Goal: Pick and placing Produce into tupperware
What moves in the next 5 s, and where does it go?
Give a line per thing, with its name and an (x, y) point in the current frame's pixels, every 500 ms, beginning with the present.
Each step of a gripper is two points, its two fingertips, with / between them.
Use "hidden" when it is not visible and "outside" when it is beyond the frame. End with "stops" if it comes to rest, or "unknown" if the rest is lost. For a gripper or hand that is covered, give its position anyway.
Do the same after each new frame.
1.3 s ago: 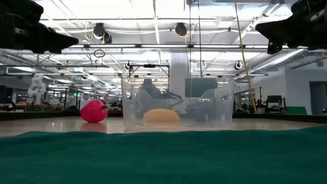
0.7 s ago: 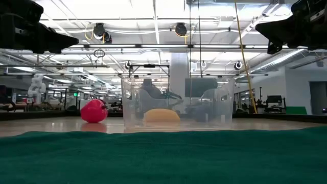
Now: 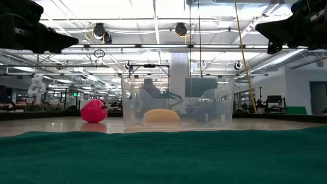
robot's left gripper: (78, 41)/(77, 41) (78, 41)/(77, 41) (78, 41)/(77, 41) (78, 41)/(77, 41) (78, 31)/(77, 31) (78, 26)/(77, 25) (80, 31)/(79, 31) (80, 31)/(79, 31) (81, 33)/(81, 32) (80, 27)/(80, 26) (87, 22)/(87, 22)

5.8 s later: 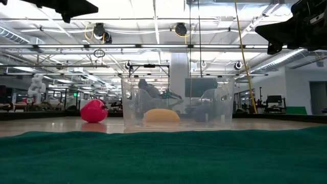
robot's left gripper: (100, 11)/(100, 10) (108, 7)/(108, 6) (117, 3)/(117, 2) (127, 19)/(127, 18) (127, 41)/(128, 41) (122, 60)/(122, 60) (115, 67)/(115, 67) (115, 70)/(115, 70) (113, 71)/(113, 71) (102, 82)/(102, 82) (101, 85)/(101, 85)

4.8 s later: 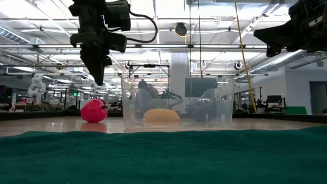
red toy pepper: (94, 111) (94, 111) (94, 111) (94, 111) (94, 111) (92, 111) (92, 111) (92, 111) (90, 108) (99, 95) (106, 68)
robot's left gripper: (101, 86)/(101, 86) (100, 85)/(100, 84) (101, 85)/(100, 84) (101, 86)/(97, 84) (102, 87)/(93, 84) (101, 98)/(93, 96) (103, 116)/(94, 118) (102, 119)/(92, 121) (98, 118)/(88, 119) (108, 105)/(98, 105) (115, 72)/(107, 70)

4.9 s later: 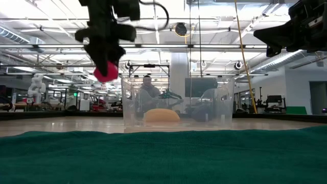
red toy pepper: (106, 71) (107, 56) (109, 45) (110, 34) (108, 22) (107, 10) (110, 10) (113, 11) (124, 11) (137, 11) (152, 14)
robot's left gripper: (115, 78)/(107, 77) (116, 63)/(109, 60) (120, 53)/(112, 50) (119, 39)/(111, 35) (122, 30)/(114, 23) (113, 17)/(103, 8) (121, 19)/(112, 9) (127, 15)/(119, 4) (137, 16)/(131, 5) (151, 16)/(147, 4) (162, 16)/(160, 4)

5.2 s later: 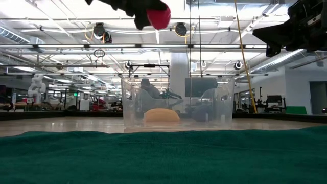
red toy pepper: (158, 16) (172, 40) (170, 54) (167, 68) (167, 79) (167, 89) (163, 95) (159, 101) (158, 103) (156, 108) (158, 109)
robot's left gripper: (169, 21)/(168, 9) (180, 48)/(179, 39) (177, 71)/(176, 63) (174, 78)/(173, 72) (175, 85)/(174, 83) (177, 94)/(176, 93) (170, 104)/(168, 104) (168, 108)/(165, 108) (168, 108)/(164, 107) (167, 118)/(163, 118) (170, 117)/(165, 117)

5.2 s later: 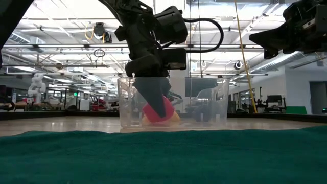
robot's left gripper: (170, 117)/(164, 117) (170, 117)/(164, 117) (173, 107)/(166, 106) (167, 95)/(160, 93) (166, 87)/(158, 85) (161, 87)/(160, 87) (148, 75)/(148, 75) (146, 19)/(146, 19) outside outside outside

